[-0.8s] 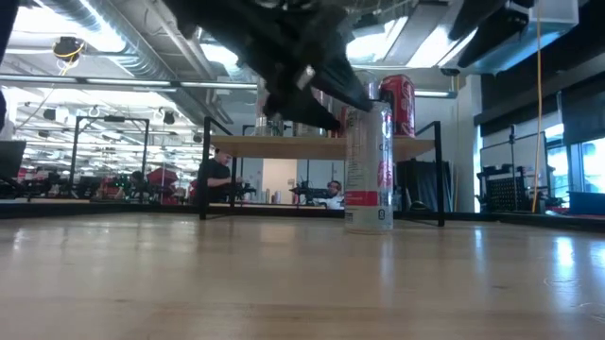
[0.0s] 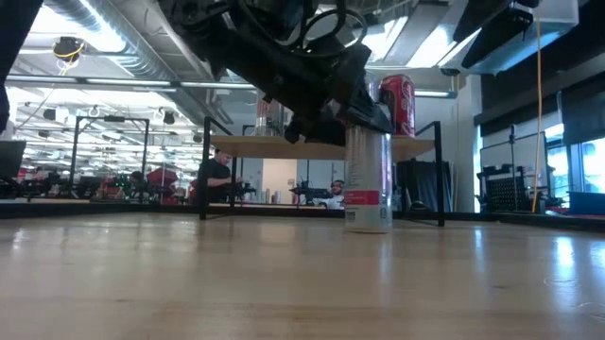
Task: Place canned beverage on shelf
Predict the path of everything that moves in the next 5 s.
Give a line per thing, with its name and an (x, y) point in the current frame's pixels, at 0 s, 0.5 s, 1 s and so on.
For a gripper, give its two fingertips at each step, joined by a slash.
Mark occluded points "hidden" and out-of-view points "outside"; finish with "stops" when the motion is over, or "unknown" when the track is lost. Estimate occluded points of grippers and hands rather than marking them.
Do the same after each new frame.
tall silver and pink can: (369, 167) (322, 52) (256, 31) (262, 60) (268, 89) (269, 95) stops
robot's left gripper: (365, 143)/(388, 128) (328, 33)/(336, 6) (262, 11)/outside (267, 62)/(267, 47) (273, 83)/(275, 71) (273, 87)/(276, 72) (265, 62)/(268, 46) outside outside outside outside
robot's right gripper: (455, 43)/(464, 67) (451, 44)/(461, 66) (419, 24)/(434, 52) (406, 38)/(425, 64) (406, 41)/(424, 67) (404, 45)/(423, 70) (402, 49)/(421, 73) (380, 23)/(399, 53) outside outside (476, 17)/(475, 19)

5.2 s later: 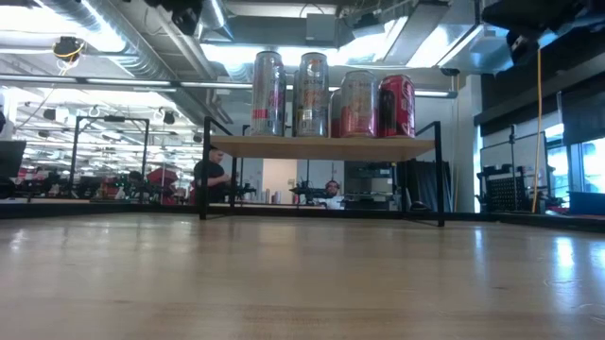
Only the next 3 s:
robot's left gripper: outside (199, 6)/(198, 4) (170, 58)/(169, 56) (155, 69)/(153, 68) (149, 78)/(147, 76) stops
robot's right gripper: (482, 17)/(481, 18) (485, 40)/(484, 41) (482, 54)/(481, 55) (473, 80)/(473, 82) (475, 89)/(474, 90) stops

